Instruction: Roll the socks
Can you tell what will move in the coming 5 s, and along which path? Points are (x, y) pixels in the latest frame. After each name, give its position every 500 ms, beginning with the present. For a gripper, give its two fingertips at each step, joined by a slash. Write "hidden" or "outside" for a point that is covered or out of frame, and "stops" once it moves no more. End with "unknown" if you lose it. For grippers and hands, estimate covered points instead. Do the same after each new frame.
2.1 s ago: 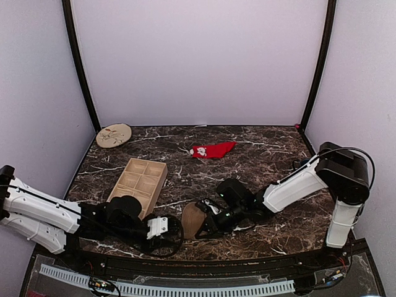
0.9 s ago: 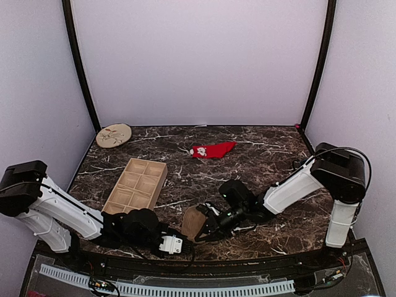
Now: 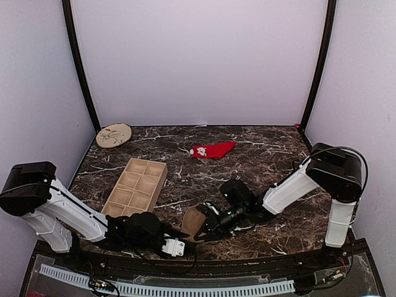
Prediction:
robot's left gripper: (189, 235)/(188, 244) (190, 236)/(189, 241) (189, 241)/(189, 242) (193, 238)/(193, 240) (194, 239)/(194, 240) (192, 239)/(192, 239) stops
robot's right gripper: (195, 239)/(195, 239) (195, 240)/(195, 240) (195, 238)/(199, 241) (201, 236)/(207, 238) (213, 232)/(220, 232) (213, 236)/(222, 231) (214, 241)/(222, 231) (202, 250)/(209, 238) (197, 247)/(203, 235) (198, 241)/(202, 231) (199, 236)/(199, 235)

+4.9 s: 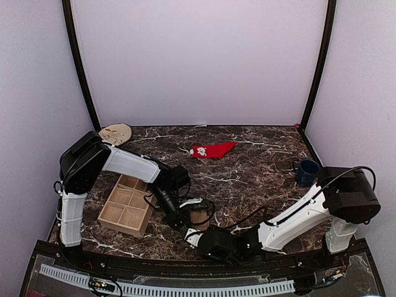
brown ribbed sock: (199, 223) (199, 222) (200, 220) (202, 219) (200, 219) (198, 221) (201, 223) (205, 224) (206, 224) stops
robot's left gripper: (192, 236)/(191, 237) (192, 233)/(191, 236) (188, 229)/(187, 232) (186, 220)/(185, 223) (180, 215)/(181, 220) (190, 219)/(190, 228) (191, 216)/(190, 225) (191, 232)/(188, 241) (194, 227)/(191, 236) (194, 230)/(191, 239) (197, 234)/(196, 237)

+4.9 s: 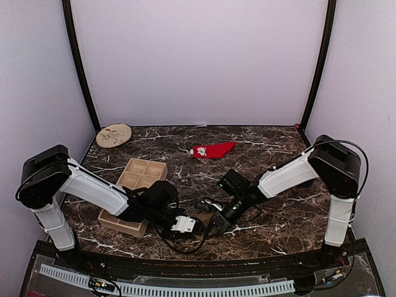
robot's left gripper: (197, 233)/(195, 238) (202, 237)/(202, 239) (202, 236)/(201, 237) (202, 236)/(202, 237) (201, 236)/(201, 237) (200, 237)/(200, 237) (200, 236)/(200, 237) (200, 237)/(199, 237) (200, 235)/(199, 237) (201, 227)/(200, 231) (196, 215)/(195, 220)
robot's right gripper: (206, 238)/(206, 238) (206, 235)/(210, 234) (219, 232)/(225, 229) (222, 232)/(230, 226) (214, 239)/(222, 230) (209, 238)/(218, 226) (207, 242)/(216, 228) (208, 241)/(212, 233) (209, 238)/(210, 237) (210, 238)/(210, 237) (212, 234)/(213, 233)

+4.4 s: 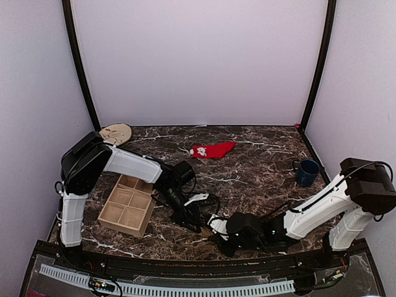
brown ribbed sock: (209, 228) (211, 225) (213, 222) (215, 220) (218, 223) (220, 226) (222, 228) (222, 230) (221, 232) (217, 231) (211, 226)
robot's left gripper: (201, 228)/(200, 232) (198, 219)/(197, 224) (189, 208)/(189, 214) (200, 212)/(198, 220) (206, 223)/(203, 233) (208, 222)/(204, 232) (211, 227)/(207, 237) (212, 234)/(211, 236) (211, 235)/(210, 237) (208, 232)/(207, 234) (203, 230)/(203, 231)
robot's right gripper: (209, 238)/(210, 237) (212, 234)/(213, 233) (213, 230)/(214, 229) (216, 229)/(216, 229) (218, 233)/(219, 233) (215, 235)/(215, 235) (216, 237)/(216, 237) (217, 238)/(218, 239) (218, 226)/(223, 227) (225, 227)/(227, 227) (210, 222)/(212, 221)

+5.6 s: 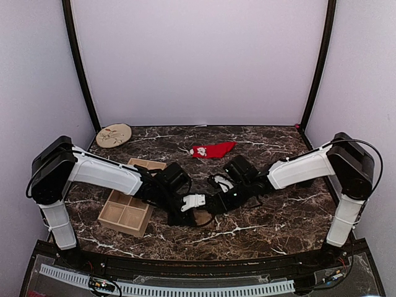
brown ribbed sock: (202, 217) (203, 221) (201, 223) (198, 224) (197, 225) (197, 225) (197, 223) (197, 219) (197, 216) (200, 216) (202, 217)
robot's left gripper: (194, 222)/(195, 224) (196, 224)/(196, 226) (192, 228)/(192, 228) (191, 228)/(191, 229) (190, 230)/(190, 231) (189, 231)/(189, 231) (188, 228)/(189, 229) (188, 215)/(190, 217) (180, 201)/(184, 205) (190, 208)/(192, 217) (196, 206)/(196, 218)
robot's right gripper: (210, 211)/(217, 208) (230, 211)/(239, 208) (221, 221)/(228, 212) (209, 235)/(215, 223) (200, 237)/(206, 222) (200, 233)/(202, 224) (200, 231)/(200, 230) (202, 225)/(202, 224) (205, 222)/(205, 221) (208, 220)/(209, 220) (209, 224)/(209, 224)

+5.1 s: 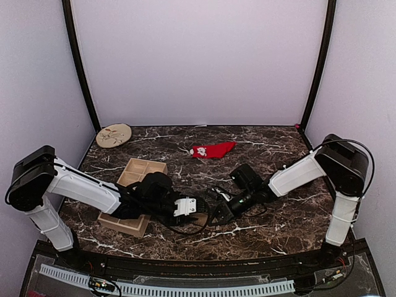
brown ribbed sock: (202, 217) (204, 218) hidden hidden hidden hidden (178, 186) hidden hidden hidden hidden
robot's left gripper: (197, 207)/(197, 219) (202, 213)/(200, 225) (202, 217)/(200, 228) (206, 215)/(204, 226) (207, 220)/(206, 222) (203, 218)/(203, 220) (178, 190)/(178, 192) (142, 173)/(144, 174) (122, 178)/(124, 179) (110, 192)/(112, 192) (112, 197)/(114, 197)
robot's right gripper: (209, 224)/(209, 224) (209, 224)/(210, 224) (210, 225)/(210, 225) (210, 225)/(210, 225) (211, 224)/(213, 225) (216, 218)/(222, 219) (221, 211)/(227, 211) (215, 203)/(221, 203) (213, 201)/(219, 201) stops

